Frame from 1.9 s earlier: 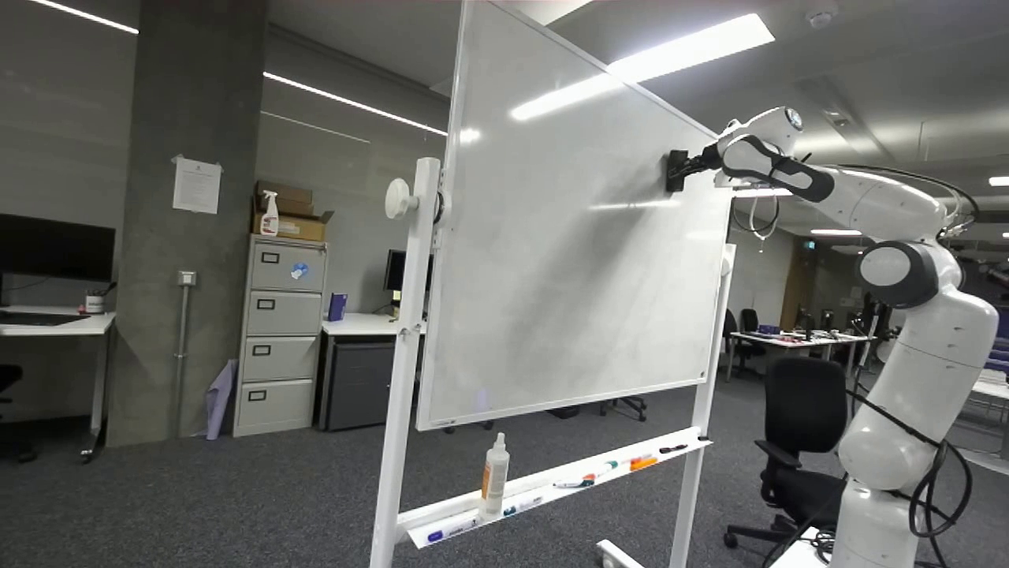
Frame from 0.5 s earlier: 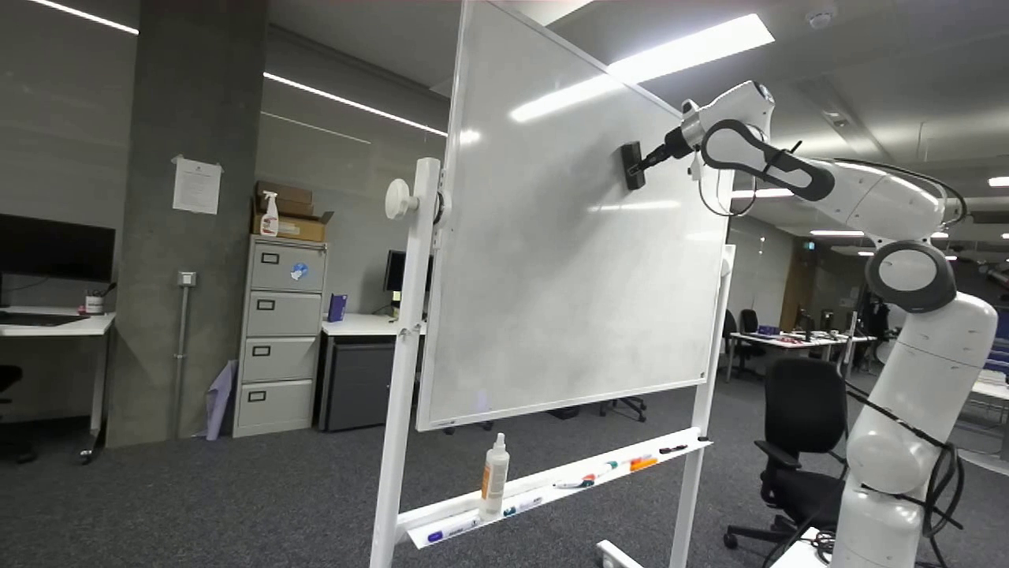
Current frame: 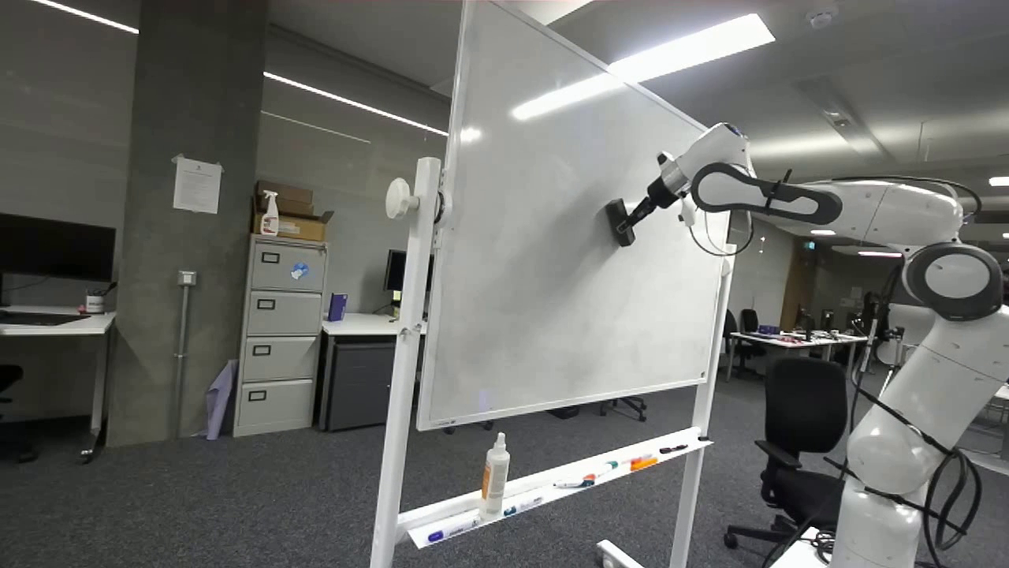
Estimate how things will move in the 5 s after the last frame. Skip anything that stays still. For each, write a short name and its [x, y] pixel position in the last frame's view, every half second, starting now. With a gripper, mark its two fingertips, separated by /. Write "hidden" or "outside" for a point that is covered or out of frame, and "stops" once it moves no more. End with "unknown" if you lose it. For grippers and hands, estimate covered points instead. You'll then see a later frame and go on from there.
black whiteboard eraser: [620, 222] [644, 251] [669, 280] [695, 309] [731, 346] [767, 384] [765, 397] [742, 405] [724, 417] [713, 426] [703, 434]
gripper: [624, 222]/[619, 229] [660, 285]/[658, 292] [695, 304]/[699, 311] [693, 306]/[697, 313] [713, 343]/[710, 350] [761, 383]/[752, 389] [777, 399]/[761, 400] [750, 408]/[730, 405] [733, 427]/[711, 421] [726, 443]/[705, 437] [723, 442]/[702, 436]

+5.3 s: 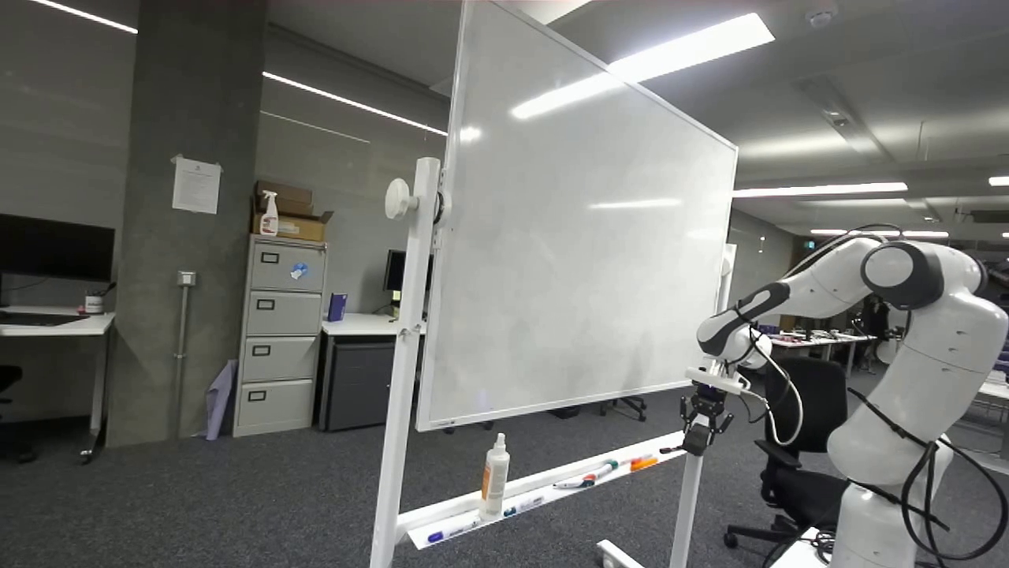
black whiteboard eraser: [697, 439] [677, 448] [657, 455] [645, 447] [643, 447] [642, 450] [636, 452] [632, 456] stops
gripper: [707, 445]/[688, 437] [677, 458]/[660, 449] [666, 464]/[649, 454] [651, 454]/[636, 442] [651, 456]/[636, 444] [648, 459]/[634, 448] [642, 462]/[628, 450] stops

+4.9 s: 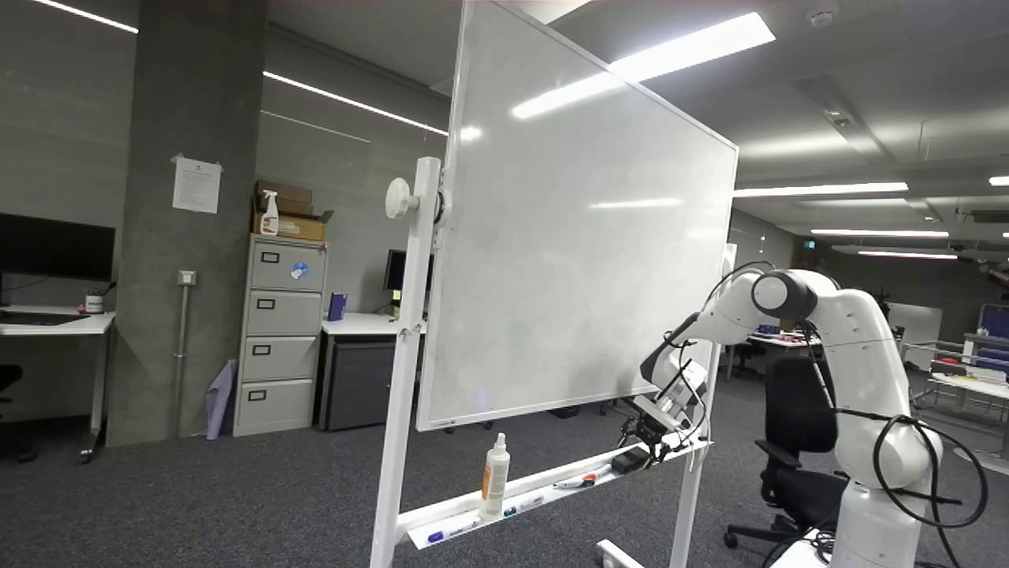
gripper: [644, 469]/[621, 449] [644, 470]/[620, 450] [644, 472]/[619, 453] [648, 465]/[624, 446] [677, 482]/[649, 473] [703, 491]/[680, 495] [705, 464]/[687, 472] [712, 433]/[692, 438] [719, 385]/[698, 391] [730, 341]/[707, 347] [748, 308]/[726, 312]

